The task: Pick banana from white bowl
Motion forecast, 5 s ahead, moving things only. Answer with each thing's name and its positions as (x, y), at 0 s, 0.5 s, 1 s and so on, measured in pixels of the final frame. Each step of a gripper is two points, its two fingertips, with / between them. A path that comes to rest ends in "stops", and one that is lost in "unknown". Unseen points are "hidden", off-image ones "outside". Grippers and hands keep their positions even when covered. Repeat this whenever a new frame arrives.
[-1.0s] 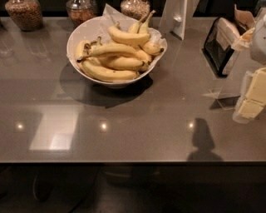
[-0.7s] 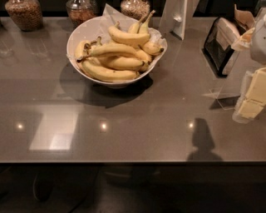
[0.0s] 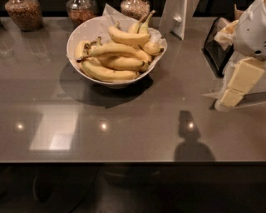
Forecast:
yellow banana with dark stem: (111, 50) (111, 50) (111, 50) (111, 50) (111, 50) (111, 50) (111, 50) (111, 50) (111, 50) (110, 48) (110, 45)
robot gripper: (222, 108)/(216, 39) (195, 92)/(188, 28) (167, 80)/(160, 21) (154, 78)/(147, 16) (143, 73)/(137, 10) (128, 67)/(123, 15) (115, 62)/(111, 28) (112, 59)/(109, 34) (108, 57)/(106, 39) (108, 53)/(106, 41) (108, 50)/(107, 37)

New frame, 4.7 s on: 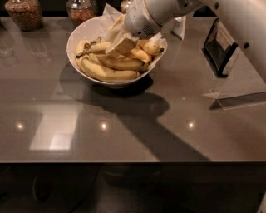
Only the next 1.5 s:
yellow banana with dark stem: (111, 47) (109, 43) (109, 36) (120, 31)
robot gripper: (108, 53)/(106, 40) (109, 49)/(107, 36) (111, 42)/(108, 30) (123, 40)/(121, 27)

